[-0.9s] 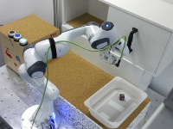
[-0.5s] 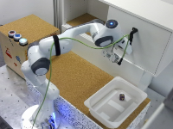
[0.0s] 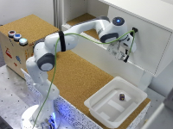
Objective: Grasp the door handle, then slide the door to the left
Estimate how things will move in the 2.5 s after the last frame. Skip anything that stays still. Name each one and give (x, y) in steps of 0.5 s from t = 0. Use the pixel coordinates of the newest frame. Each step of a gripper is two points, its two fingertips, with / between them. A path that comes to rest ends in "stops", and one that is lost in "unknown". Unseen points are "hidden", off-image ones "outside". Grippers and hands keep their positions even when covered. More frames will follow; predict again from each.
gripper: (129, 51)/(119, 45) (132, 48)/(122, 43) (133, 47)/(123, 42) (133, 45)/(124, 42) (131, 44)/(127, 43) (130, 44)/(127, 43)

